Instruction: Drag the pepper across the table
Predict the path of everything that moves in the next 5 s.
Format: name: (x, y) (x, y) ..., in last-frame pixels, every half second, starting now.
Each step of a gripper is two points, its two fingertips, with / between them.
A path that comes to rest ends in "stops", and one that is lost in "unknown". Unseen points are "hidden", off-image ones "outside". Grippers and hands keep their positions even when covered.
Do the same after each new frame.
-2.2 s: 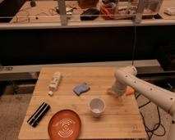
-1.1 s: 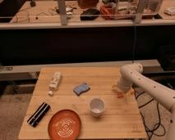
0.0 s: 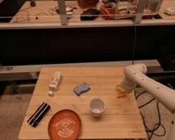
orange pepper: (127, 93) (127, 93) (126, 94) (126, 95) (127, 96) (127, 96) (126, 96) (125, 96) (124, 96) stops
robot's right gripper: (128, 102)/(117, 89) (133, 103)/(122, 89) (131, 102)/(123, 93) (125, 98)/(124, 97) (125, 99)/(123, 98) (124, 99)/(123, 98) (123, 99)/(122, 98) (123, 99)/(122, 98) (123, 99)/(122, 98) (122, 99)/(121, 98) (122, 100)/(120, 98)

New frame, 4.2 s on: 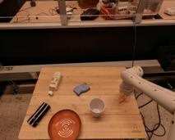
orange pepper: (124, 97) (123, 97) (123, 97) (122, 98) (122, 98) (121, 98) (120, 99) (120, 99) (119, 100) stops
robot's right gripper: (122, 99)/(121, 98) (122, 100)/(120, 99) (121, 100)/(120, 99) (121, 100)/(119, 99) (120, 101)/(119, 100) (120, 101)/(119, 100) (119, 102)/(118, 100) (118, 102)/(117, 101) (118, 103)/(117, 102) stops

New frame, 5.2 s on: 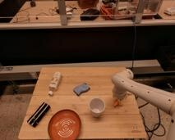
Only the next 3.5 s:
orange pepper: (118, 101) (118, 101) (117, 102) (117, 102) (117, 103) stops

